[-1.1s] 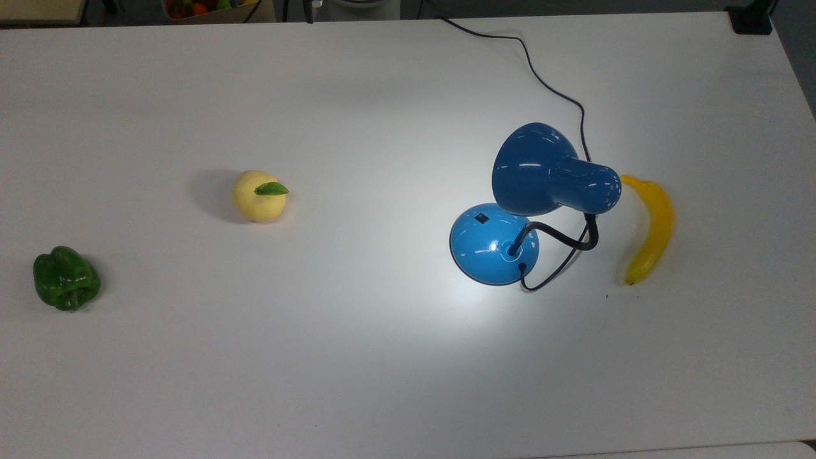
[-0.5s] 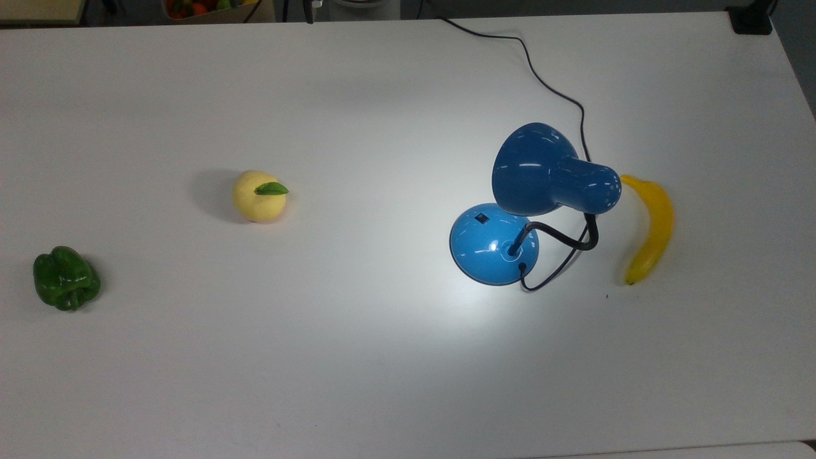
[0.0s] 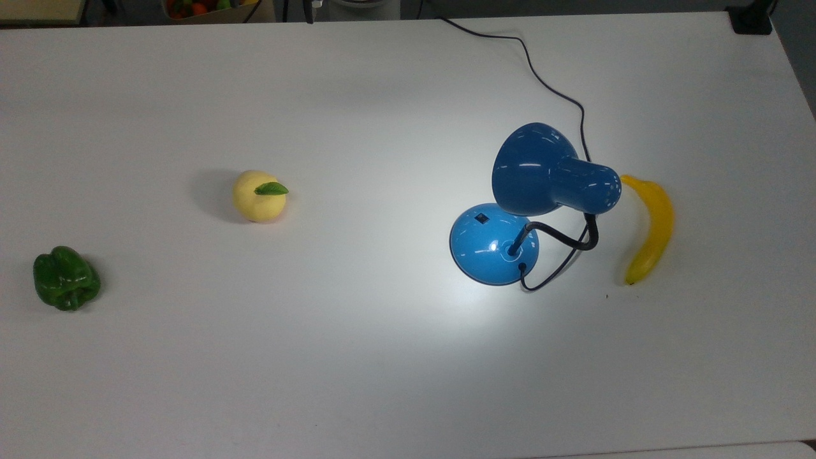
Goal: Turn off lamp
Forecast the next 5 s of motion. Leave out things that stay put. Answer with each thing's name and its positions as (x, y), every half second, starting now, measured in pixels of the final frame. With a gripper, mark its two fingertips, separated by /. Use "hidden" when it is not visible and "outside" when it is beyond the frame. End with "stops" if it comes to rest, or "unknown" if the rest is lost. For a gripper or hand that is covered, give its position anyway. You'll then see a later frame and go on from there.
gripper: (242, 7)/(309, 21) (242, 8)/(309, 21) (244, 9)/(308, 22) (261, 19)/(291, 25) (275, 23)/(276, 24) (277, 26)/(278, 26) (299, 53)/(299, 54) (343, 102)/(344, 102) (386, 122)/(387, 122) (428, 155)/(429, 155) (438, 177)/(439, 177)

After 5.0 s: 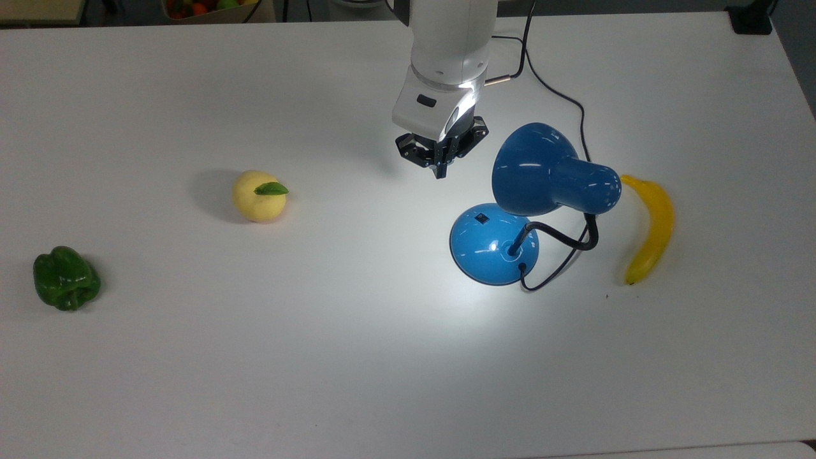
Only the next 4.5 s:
gripper: (438, 177)/(439, 177) (450, 194)/(451, 194) (472, 212)/(473, 212) (481, 219)/(481, 218) (480, 220)/(480, 219) (471, 214)/(472, 214) (411, 187)/(411, 186) (320, 118)/(321, 118) (272, 31)/(273, 31) (250, 19)/(284, 23)

